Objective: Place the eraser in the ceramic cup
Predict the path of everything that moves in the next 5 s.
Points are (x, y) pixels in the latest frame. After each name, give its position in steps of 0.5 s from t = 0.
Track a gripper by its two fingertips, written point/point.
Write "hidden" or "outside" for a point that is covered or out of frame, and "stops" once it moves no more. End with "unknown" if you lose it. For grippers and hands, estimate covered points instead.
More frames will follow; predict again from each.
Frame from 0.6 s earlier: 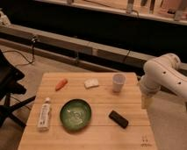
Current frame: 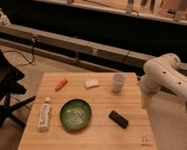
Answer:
robot gripper: (143, 109)/(138, 97) (141, 111)/(136, 98) (139, 112)/(134, 100) (136, 114)/(132, 101) (134, 116)/(130, 103) (131, 118)/(128, 104) (129, 119)/(125, 106) (126, 121)/(123, 107) (124, 123)/(121, 109) (122, 124)/(119, 110) (123, 125)/(119, 110)

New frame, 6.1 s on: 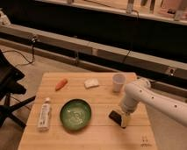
black rectangular eraser: (119, 119) (119, 119) (119, 119) (119, 119) (119, 119) (119, 119) (119, 119) (119, 119) (119, 117) (120, 116) (120, 114)
robot gripper: (123, 127)/(117, 112) (123, 127)/(118, 112) (124, 127)/(118, 112) (124, 127)/(118, 112) (124, 127)/(118, 112) (124, 127)/(118, 112) (124, 127)/(120, 114) (125, 126)/(123, 117) (126, 124)/(124, 115) (126, 122)/(124, 113) (127, 120)/(125, 111)

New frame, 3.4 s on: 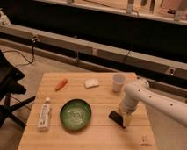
black rectangular eraser: (119, 119) (119, 118) (119, 116) (120, 114) (120, 112) (121, 111) (121, 109) (122, 107) (122, 106) (122, 104) (123, 102)
robot gripper: (125, 126)/(123, 118) (125, 124)/(124, 116) (126, 122)/(124, 114) (127, 120)/(125, 112) (128, 118)/(125, 110) (128, 117)/(126, 108) (129, 115)/(126, 106) (130, 113)/(127, 104) (130, 111)/(128, 102) (131, 109)/(128, 100) (131, 107)/(129, 98)

